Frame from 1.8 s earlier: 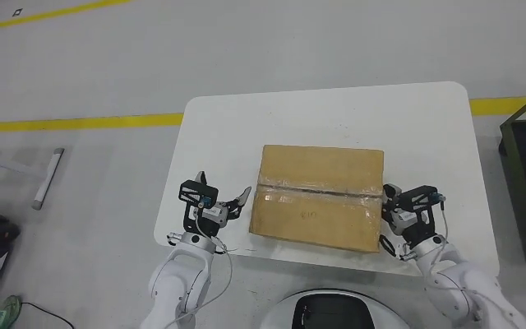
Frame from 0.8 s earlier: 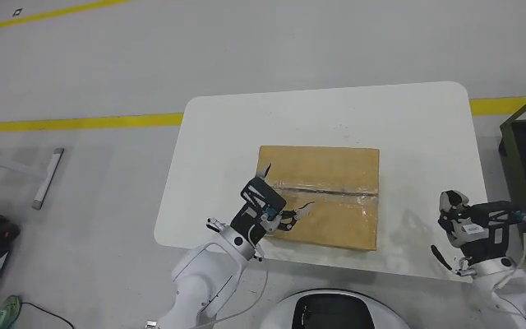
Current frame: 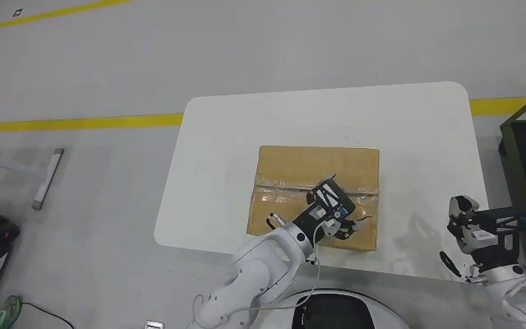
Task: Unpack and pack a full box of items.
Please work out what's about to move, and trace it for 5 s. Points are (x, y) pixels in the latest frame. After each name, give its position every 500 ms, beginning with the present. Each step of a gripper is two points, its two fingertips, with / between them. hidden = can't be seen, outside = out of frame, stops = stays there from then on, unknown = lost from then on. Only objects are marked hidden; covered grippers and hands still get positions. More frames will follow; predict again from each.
cardboard box: (315, 197) (315, 197) (315, 197) (315, 197) (315, 197) (315, 197) (308, 196) (301, 195) stops
clear packing tape: (316, 191) (316, 191) (316, 191) (299, 185) (256, 171) (212, 162) (214, 170) (225, 176) stops
robot's left gripper: (328, 172)/(372, 222) (339, 177)/(368, 214) (345, 182)/(361, 207) (348, 184)/(348, 185) (265, 143)/(266, 144) (171, 142)/(172, 142) (145, 154)/(157, 153) (108, 177)/(162, 165) (175, 167)/(231, 180) (281, 168)/(325, 211) (287, 156)/(318, 197)
robot's right gripper: (450, 197)/(451, 197) (448, 198)/(449, 198) (449, 198)/(450, 198) (449, 200)/(450, 199) (442, 190)/(442, 190) (428, 189)/(428, 189) (428, 190)/(428, 190) (429, 191)/(429, 191) (431, 193)/(431, 193) (435, 199)/(435, 199) (445, 202)/(445, 202)

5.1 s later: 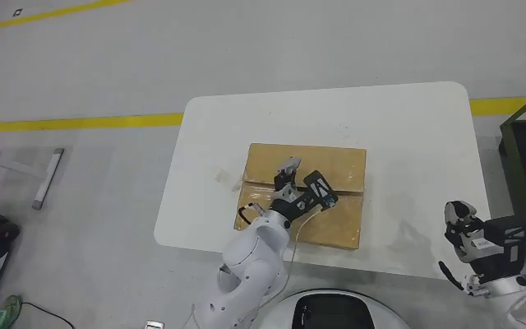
cardboard box: (301, 195) (309, 203) (318, 207) (323, 192) (324, 188) (322, 188) (315, 184) (308, 180) stops
clear packing tape: (227, 178) (232, 179) (237, 181) (238, 181) (238, 181) (237, 181) (235, 182) (233, 182) (232, 183) (232, 183) hidden
clear plastic bottle with blue label: hidden hidden hidden (321, 204) (321, 204) (319, 203) (313, 201) (306, 198) (301, 197) stops
robot's left gripper: (288, 156)/(316, 194) (309, 173)/(310, 173) (315, 145)/(335, 172) (315, 94)/(342, 141) (313, 96)/(340, 139) (274, 111)/(322, 150) (253, 144)/(306, 180) (251, 157)/(305, 193) (268, 166)/(319, 208) (272, 166)/(322, 209) (235, 156)/(295, 184)
robot's right gripper: (445, 202)/(446, 202) (443, 203)/(444, 203) (449, 202)/(450, 202) (460, 204)/(461, 204) (454, 206)/(455, 206) (409, 201)/(410, 201) (379, 185)/(379, 185) (364, 162)/(364, 162) (393, 174)/(394, 174) (395, 199)/(404, 190) (379, 220)/(417, 180)

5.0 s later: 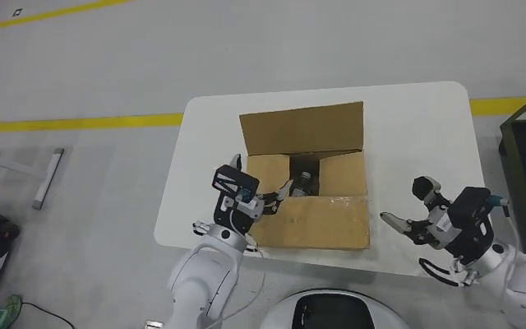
clear packing tape: hidden (229, 179) (229, 179) (229, 179) (229, 179) (229, 179) (229, 179) (231, 183) (232, 186) stops
robot's left gripper: (235, 156)/(295, 184) (192, 154)/(256, 167) (192, 154)/(256, 167) (192, 154)/(256, 167) (192, 154)/(256, 167) (192, 154)/(256, 167) (192, 154)/(256, 167) (202, 149)/(265, 168) (228, 156)/(282, 185) (241, 162)/(290, 198) (254, 170)/(300, 213)
robot's right gripper: (379, 220)/(417, 180) (381, 204)/(389, 180) (355, 206)/(375, 179) (350, 206)/(365, 185) (347, 212)/(358, 193) (351, 226)/(359, 207) (358, 216)/(358, 216) (364, 212)/(364, 212) (368, 215)/(369, 212) (382, 217)/(400, 180) (380, 191)/(380, 191)

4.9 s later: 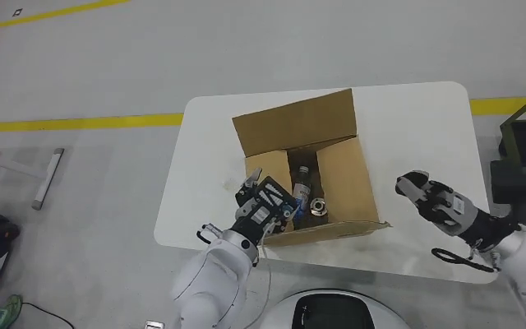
cardboard box: (307, 171) (309, 188) (310, 192) (311, 196) (311, 196) (327, 196) (326, 193) (321, 193) (317, 192) (316, 193) (309, 195)
clear plastic bottle with blue label: (300, 196) (300, 196) (300, 196) (300, 196) (300, 196) (315, 196) (316, 196) (311, 194) (308, 193) stops
round metal flange: (318, 206) (318, 206) (318, 206) (318, 206) (318, 206) (331, 205) (332, 205) (330, 204) (328, 204) (327, 204) (321, 206)
robot's left gripper: (251, 167)/(298, 209) (244, 170)/(293, 212) (259, 176)/(307, 215) (265, 178)/(309, 212) (269, 180)/(286, 193) (278, 178)/(280, 179) (219, 158)/(272, 180) (188, 156)/(242, 174) (185, 161)/(236, 178) (186, 147)/(247, 165) (270, 165)/(327, 201)
robot's right gripper: (395, 180)/(395, 179) (359, 235)/(359, 234) (357, 246)/(357, 246) (399, 204)/(399, 204) (403, 197)/(403, 197) (398, 193)/(398, 193) (383, 190)/(383, 190) (380, 191)/(381, 191) (379, 192)/(379, 192) (407, 180)/(407, 180) (371, 202)/(371, 201)

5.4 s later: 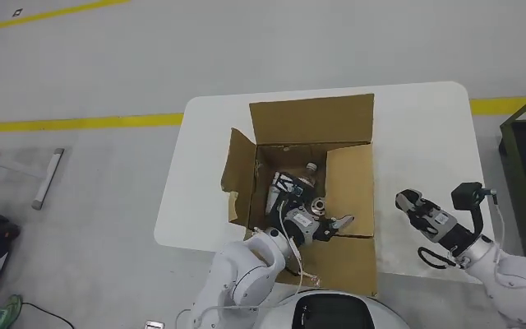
cardboard box: (309, 195) (309, 195) (309, 195) (310, 195) (316, 194) (322, 193) stops
robot's left gripper: (305, 190)/(355, 221) (307, 193)/(354, 214) (310, 195)/(353, 199) (327, 201)/(367, 204) (358, 193)/(407, 215) (402, 210)/(464, 249) (397, 206)/(457, 242) (386, 199)/(446, 233) (307, 161)/(357, 193) (291, 168)/(331, 198) (294, 177)/(322, 196)
robot's right gripper: (394, 195)/(394, 195) (399, 202)/(399, 202) (388, 207)/(389, 207) (382, 205)/(383, 205) (439, 184)/(454, 180) (478, 176)/(477, 178) (452, 180)/(450, 182) (426, 183)/(426, 183) stops

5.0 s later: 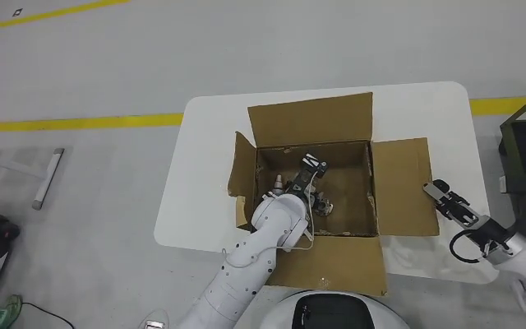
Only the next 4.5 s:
cardboard box: (325, 194) (323, 194) (324, 196) (332, 192) (342, 190) (353, 189) (357, 188) stops
clear packing tape: (228, 188) (228, 188) (228, 188) (229, 189) hidden hidden hidden hidden (251, 190) (251, 190)
clear plastic bottle with blue label: (302, 195) (300, 195) (301, 194) (308, 189) (281, 170) (255, 151) (238, 154) (227, 171) (217, 188) (223, 199)
small white spray bottle: (277, 199) (275, 199) (276, 200) (281, 199) (294, 198) (306, 198) (310, 197) (308, 197) stops
round metal flange: (324, 207) (322, 207) (322, 208) (329, 207) (338, 206) (348, 204) stops
robot's left gripper: (294, 177)/(322, 196) (288, 178)/(320, 199) (287, 179)/(317, 198) (302, 179)/(323, 191) (301, 155)/(327, 167) (243, 133)/(272, 140) (217, 134)/(246, 138) (177, 152)/(205, 152) (197, 188)/(220, 190) (211, 202)/(232, 204)
robot's right gripper: (423, 185)/(423, 185) (420, 185)/(421, 185) (422, 186)/(422, 186) (433, 179)/(433, 179) (455, 174)/(455, 174) (469, 170)/(469, 170) (468, 172)/(468, 172) (463, 173)/(463, 173) stops

